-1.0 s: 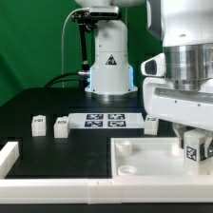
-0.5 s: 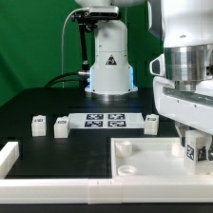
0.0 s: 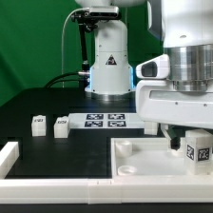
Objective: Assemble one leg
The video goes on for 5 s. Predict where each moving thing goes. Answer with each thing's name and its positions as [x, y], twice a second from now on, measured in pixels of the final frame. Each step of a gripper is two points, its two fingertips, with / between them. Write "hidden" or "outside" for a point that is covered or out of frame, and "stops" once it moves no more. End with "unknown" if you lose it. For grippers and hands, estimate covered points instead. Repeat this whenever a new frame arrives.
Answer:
white table leg with markers: [199, 153] [199, 153] [196, 152] [194, 152] [195, 152] [196, 152] [198, 152] [198, 152] [198, 151] [198, 151] [188, 150]
white square tabletop: [160, 161] [160, 161] [159, 160] [157, 160] [158, 160] [158, 160] [159, 160] [159, 160] [159, 160] [159, 160] [153, 157]
gripper: [178, 149]/outside [176, 152]/outside [179, 154]/[204, 152] [183, 153]/[202, 153] [190, 150]/[205, 154] [190, 149]/[205, 155] [182, 149]/outside [179, 151]/outside [186, 153]/[209, 151] [189, 152]/[206, 151] [179, 150]/[196, 153]

